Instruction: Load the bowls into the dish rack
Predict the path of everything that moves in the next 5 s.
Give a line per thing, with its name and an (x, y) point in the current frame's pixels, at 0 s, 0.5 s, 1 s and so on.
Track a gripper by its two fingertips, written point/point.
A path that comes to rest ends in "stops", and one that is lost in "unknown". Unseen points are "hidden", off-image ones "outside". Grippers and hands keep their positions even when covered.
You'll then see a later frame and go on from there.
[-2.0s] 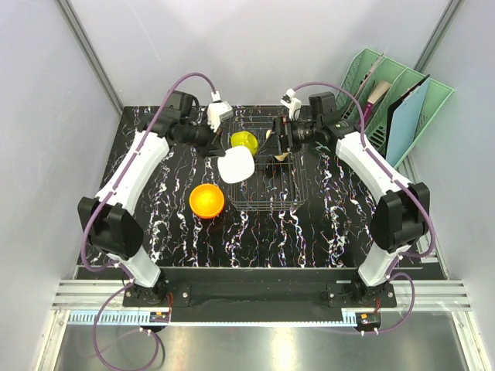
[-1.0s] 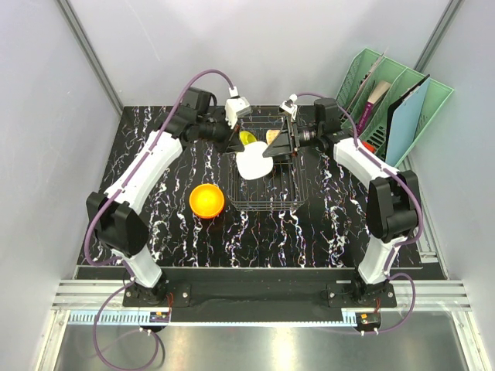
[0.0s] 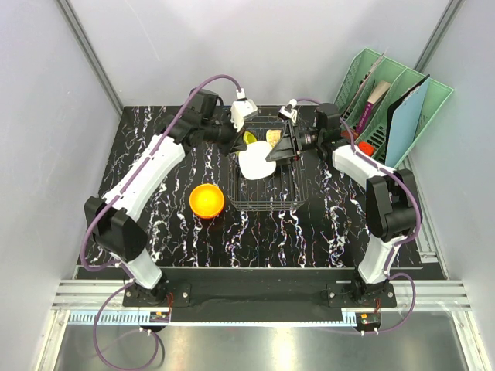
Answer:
green and white square bowl: (257, 161) (256, 159) (256, 158) (256, 158) (256, 158) (259, 158) (268, 156) hidden hidden hidden hidden
robot's left gripper: (246, 147)/(246, 147) (245, 146)/(245, 146) (246, 146)/(246, 146) (246, 145)/(246, 145) (245, 143)/(248, 148) (230, 131)/(245, 150) (194, 145)/(212, 158) (191, 159)/(208, 172) (188, 165)/(205, 178) (185, 166)/(202, 179) (182, 166)/(199, 180)
robot's right gripper: (266, 159)/(265, 164) (269, 159)/(268, 164) (269, 158)/(268, 162) (269, 158)/(267, 161) (268, 157)/(267, 161) (266, 161)/(268, 164) (278, 155)/(287, 152) (280, 173)/(289, 162) (283, 181)/(289, 168) (282, 181)/(285, 167) (279, 184)/(281, 169)

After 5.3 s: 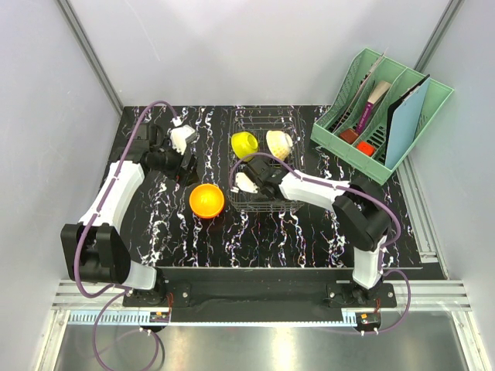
green and white square bowl: hidden hidden (276, 185) (277, 185) (279, 184) (283, 181) stops
robot's left gripper: (181, 166)/(198, 180) (181, 166)/(198, 180) (181, 166)/(199, 180) (181, 166)/(198, 180) (181, 173)/(198, 186) (181, 175)/(198, 188) (181, 175)/(198, 188) (181, 175)/(198, 189) (186, 179)/(202, 192) (189, 184)/(203, 197) (190, 187)/(202, 198)
robot's right gripper: (281, 195)/(282, 175) (278, 199)/(280, 177) (274, 181)/(274, 181) (265, 178)/(265, 178) (265, 186)/(265, 186) (270, 179)/(270, 179) (272, 176)/(272, 176) (270, 178)/(270, 178) (279, 188)/(279, 188) (288, 183)/(288, 183) (289, 178)/(289, 178)

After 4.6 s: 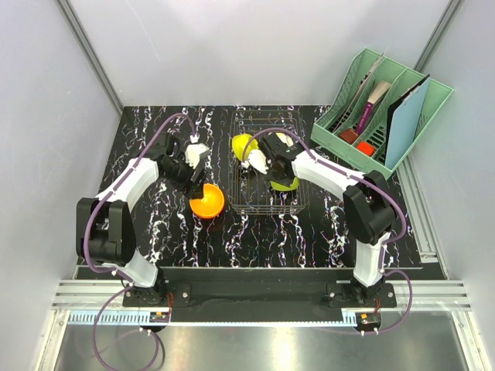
yellow-orange round bowl: (207, 200) (207, 200) (207, 201) (205, 203) (207, 190) (220, 178) (235, 174) (243, 174) stops
robot's left gripper: (189, 184)/(203, 196) (190, 187)/(202, 198) (194, 192)/(199, 197) (197, 195)/(197, 195) (198, 181)/(198, 181) (217, 165)/(217, 166) (231, 161)/(231, 161) (238, 159)/(238, 159) stops
robot's right gripper: (288, 180)/(288, 180) (289, 178)/(289, 178) (287, 178)/(287, 177) (282, 182)/(290, 165) (275, 169)/(289, 152) (261, 171)/(269, 162) (262, 172)/(263, 173) (261, 168)/(259, 173) (258, 165)/(257, 171) (256, 163)/(254, 171) (254, 163)/(252, 170)

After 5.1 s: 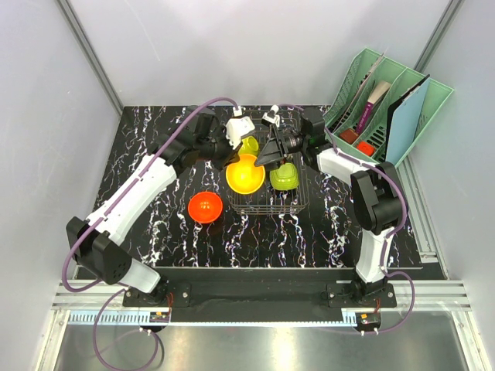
yellow-orange round bowl: (245, 174) (244, 173) (245, 173) (246, 173) (253, 169) (264, 173) (268, 177) hidden hidden hidden (265, 193)
robot's left gripper: (239, 159)/(239, 159) (239, 158)/(239, 158) (237, 154)/(241, 161) (232, 145)/(246, 168) (221, 129)/(239, 150) (198, 140)/(218, 159) (182, 147)/(204, 163) (174, 151)/(196, 167) stops
robot's right gripper: (254, 165)/(252, 171) (254, 167)/(253, 172) (254, 167)/(253, 172) (255, 166)/(254, 171) (259, 165)/(265, 165) (264, 177)/(277, 166) (262, 182)/(272, 166) (255, 192)/(259, 174) (261, 193)/(263, 175) (264, 198)/(265, 179) (265, 208)/(265, 184)

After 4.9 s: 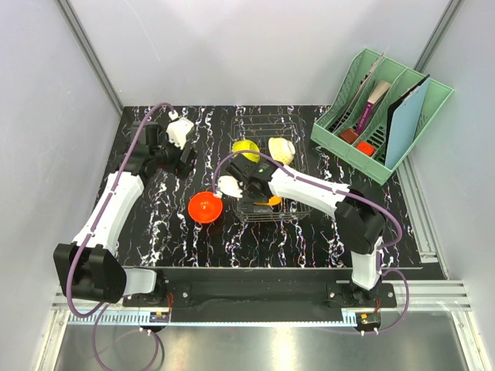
yellow-orange round bowl: (265, 192) (264, 195) (262, 198) (261, 199) (263, 198) (262, 194) (259, 191) stops
robot's right gripper: (264, 207)/(264, 183) (260, 210)/(261, 185) (254, 213)/(255, 188) (255, 215)/(255, 190) (256, 212)/(257, 187) (255, 206)/(257, 181) (250, 202)/(256, 178) (246, 204)/(253, 180) (250, 200)/(258, 177) (254, 171)/(255, 170) (255, 171)/(255, 171)

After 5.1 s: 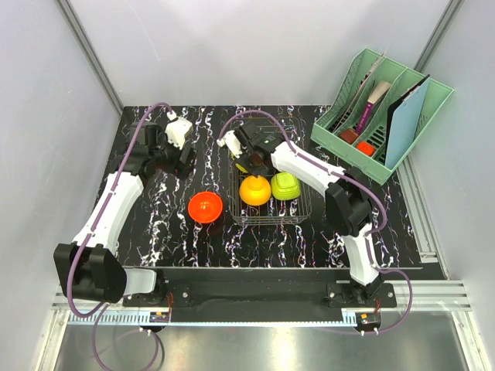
yellow-orange round bowl: (255, 191) (257, 198) (260, 208) (258, 210) (259, 210) (272, 210) (278, 211) (278, 211) (278, 211) (276, 210) (266, 200)
robot's right gripper: (255, 171)/(255, 171) (256, 180)/(256, 180) (265, 191)/(265, 191) (255, 194)/(255, 194) (248, 199)/(248, 199) (256, 205)/(256, 205) (262, 199)/(262, 199) (273, 188)/(273, 188) (281, 199)/(281, 199) (278, 203)/(278, 203) (267, 193)/(267, 193)

